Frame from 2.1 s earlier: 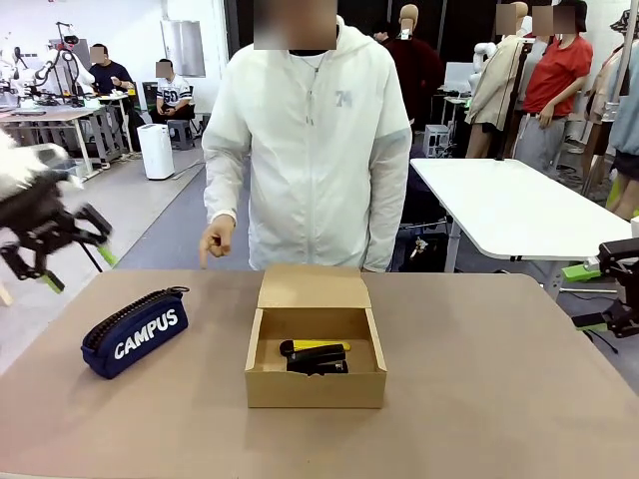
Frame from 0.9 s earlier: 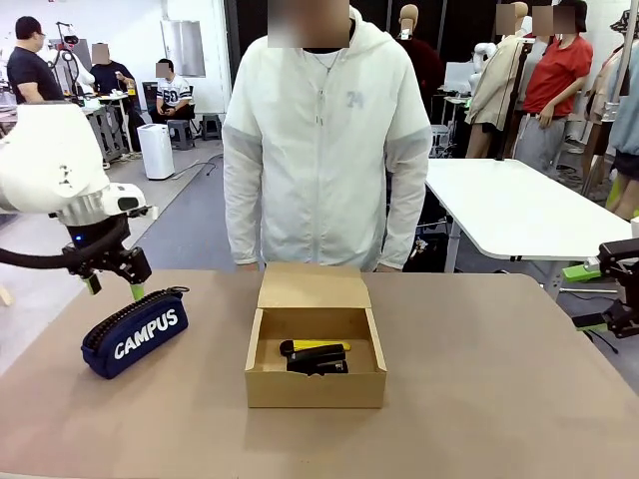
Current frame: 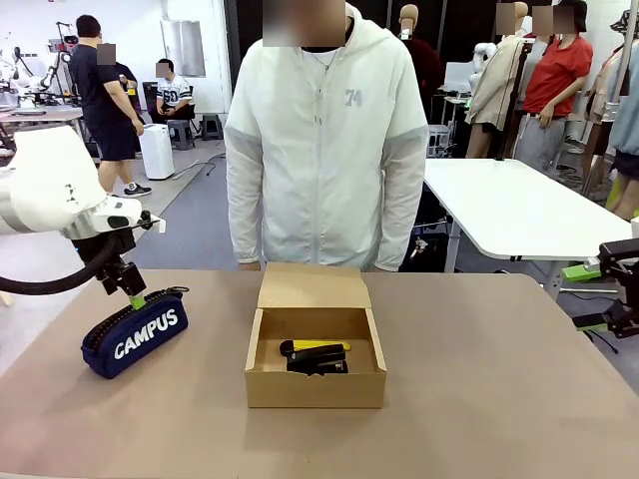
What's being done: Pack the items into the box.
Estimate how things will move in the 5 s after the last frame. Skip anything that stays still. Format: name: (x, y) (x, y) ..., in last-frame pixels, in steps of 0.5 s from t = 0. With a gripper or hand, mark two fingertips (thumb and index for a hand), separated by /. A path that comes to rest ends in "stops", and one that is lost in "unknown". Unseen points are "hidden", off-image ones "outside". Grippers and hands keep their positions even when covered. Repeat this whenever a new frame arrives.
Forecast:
navy CAMPUS pencil case: (135, 332) (135, 332) (135, 332) (136, 334) (125, 322) (86, 289) (105, 284) (123, 278) (172, 288) (241, 309) (310, 330)
robot's left gripper: (137, 305)/(113, 291) (151, 336)/(130, 321) (151, 346)/(135, 332) (144, 342)/(137, 335) (139, 336)/(138, 335) (95, 297)/(94, 296) (87, 291)/(86, 290) (99, 292)/(97, 292) (237, 270)/(236, 268) (323, 301)/(323, 299) (310, 337)/(310, 336)

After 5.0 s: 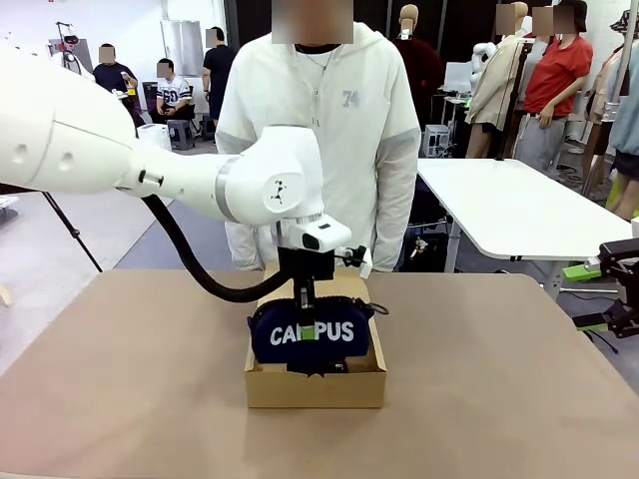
navy CAMPUS pencil case: (310, 330) (316, 352) (316, 355) stops
hand on the left: outside outside outside outside (263, 281)/(255, 292) (263, 281)/(255, 292) (263, 280)/(255, 291) (265, 280)/(258, 291) (285, 256)/(278, 262) (272, 42)/(285, 22) (288, 193)/(283, 197)
hand on the right: (367, 280)/(373, 291) (367, 280)/(373, 291) (367, 280)/(373, 291) (367, 280)/(373, 291) (367, 279)/(373, 290) (367, 279)/(373, 290) (368, 279)/(374, 290) (370, 279)/(376, 290) (365, 257)/(369, 264) (393, 36)/(401, 7) (344, 190)/(356, 192)
robot's left gripper: (310, 337)/(310, 336) (316, 361)/(316, 359) (318, 366)/(317, 357) (313, 345)/(311, 324) (306, 285)/(295, 267) (205, 228)/(186, 244) (76, 234)/(70, 275) (111, 242)/(101, 279) stops

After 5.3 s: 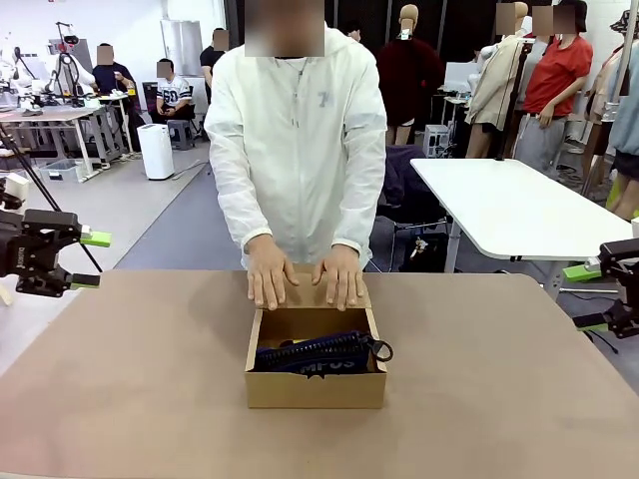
cardboard box with hinged lid: (316, 338) (316, 338) (316, 338) (316, 338) (316, 338) (316, 338) (316, 338) (316, 338) (316, 337) (316, 332) (313, 320)
hand on the left: (298, 283)/(282, 302) (297, 282)/(283, 301) (300, 265)/(289, 283) (302, 245)/(293, 256) (281, 259)/(273, 267) (268, 271)/(262, 282) (269, 271)/(262, 282) (268, 270)/(261, 281) stops
hand on the right: (315, 282)/(329, 302) (317, 280)/(332, 300) (314, 258)/(327, 278) (330, 240)/(338, 253) (366, 259)/(372, 268) (377, 270)/(382, 281) (374, 268)/(380, 280) stops
robot's left gripper: (108, 242)/(97, 279) (108, 242)/(97, 279) (163, 239)/(146, 272) (209, 277)/(194, 304) (208, 274)/(193, 302) (235, 279)/(219, 307) (273, 272)/(261, 299) (278, 263)/(272, 292) (285, 273)/(282, 292) (287, 274)/(286, 278) (284, 266)/(284, 270)
robot's right gripper: (573, 323)/(564, 277) (573, 323)/(564, 277) (524, 312)/(505, 272) (424, 313)/(403, 282) (417, 309)/(398, 278) (400, 311)/(384, 280) (367, 308)/(354, 276) (356, 301)/(348, 267) (350, 296)/(345, 273) (349, 288)/(346, 278) (349, 278)/(347, 269)

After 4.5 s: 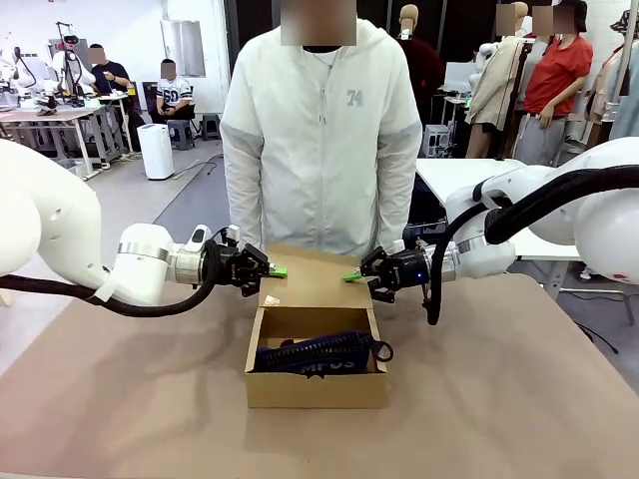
navy CAMPUS pencil case: (313, 359) (311, 356) (309, 355) (308, 356) (308, 356) (311, 359) (307, 370) (301, 384) stops
cardboard box with hinged lid: (316, 332) (313, 320) (311, 315) (310, 314) (310, 314) (315, 313) (314, 323) (311, 337) (310, 344) (309, 347) (309, 350)
hand on the right: (371, 268)/(377, 280) (371, 269)/(377, 281) (372, 269)/(378, 281) outside outside outside outside (390, 280)/(396, 291) stops
robot's left gripper: (287, 274)/(286, 278) (284, 266)/(284, 270) (280, 260)/(280, 264) (280, 264)/(279, 267) (280, 263)/(280, 266) (290, 263)/(290, 265) (285, 270)/(284, 270) (291, 284)/(291, 282) (291, 283)/(290, 281) (290, 274)/(290, 271) (289, 289)/(289, 285)
robot's right gripper: (349, 288)/(346, 278) (349, 278)/(347, 269) (360, 280)/(359, 274) (360, 283)/(359, 276) (358, 282)/(357, 275) (347, 272)/(346, 270) (350, 284)/(351, 288) (352, 301)/(353, 308) (354, 296)/(354, 304) (353, 287)/(354, 297) (349, 296)/(351, 307)

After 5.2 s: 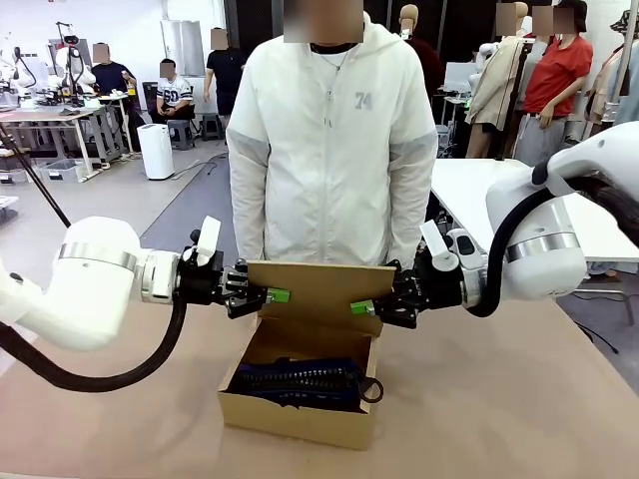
cardboard box with hinged lid: (308, 354) (304, 361) (300, 384) stops
hand on the right: (386, 280)/(392, 291) outside outside outside outside outside outside (379, 281)/(385, 292) (378, 281)/(384, 292) (376, 280)/(382, 291) (371, 278)/(377, 289)
robot's left gripper: (289, 294)/(289, 289) (283, 302)/(283, 281) (236, 335)/(238, 298) (173, 267)/(178, 247) (229, 264)/(235, 263) (232, 266)/(237, 265) (264, 306)/(267, 294) (279, 353)/(283, 329) (280, 375)/(284, 350) (277, 380)/(283, 355) (268, 355)/(274, 331)
robot's right gripper: (349, 297)/(351, 308) (352, 286)/(357, 315) (384, 299)/(394, 336) (403, 289)/(412, 303) (360, 292)/(354, 294) (360, 294)/(354, 297) (328, 340)/(314, 355) (322, 361)/(308, 384) (318, 369)/(307, 394) (322, 380)/(313, 409) (325, 355)/(317, 380)

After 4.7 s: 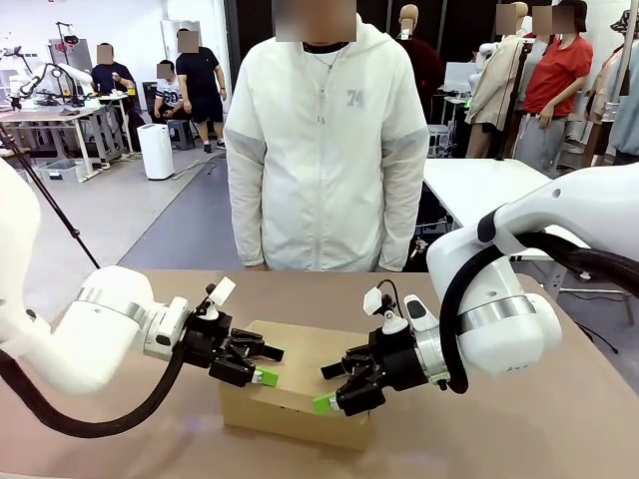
cardboard box with hinged lid: (300, 384) (300, 384) (300, 384) (300, 384) (300, 384) (300, 381) (302, 374) stops
hand on the left: (267, 277)/(260, 288) (266, 277)/(259, 288) (267, 276)/(260, 286) (274, 268)/(266, 274) (280, 276)/(266, 293) (263, 328)/(234, 354) (250, 325)/(239, 348) (241, 354)/(239, 372) (241, 365)/(240, 384) (240, 371)/(237, 386) (243, 378)/(240, 389)
hand on the right: (375, 279)/(381, 290) (369, 278)/(375, 289) (363, 275)/(368, 285) (358, 266)/(361, 275) (349, 279)/(355, 302) (354, 337)/(375, 372) (362, 339)/(369, 368) (359, 363)/(362, 384) (360, 375)/(359, 389) (358, 370)/(355, 389) (360, 379)/(363, 386)
robot's left gripper: (277, 379)/(283, 355) (243, 318)/(250, 297) (146, 272)/(154, 289) (95, 279)/(93, 316) (104, 281)/(102, 315) stops
robot's right gripper: (322, 378)/(313, 406) (339, 333)/(333, 350) (434, 320)/(452, 292) (525, 313)/(539, 274) (520, 312)/(537, 273) stops

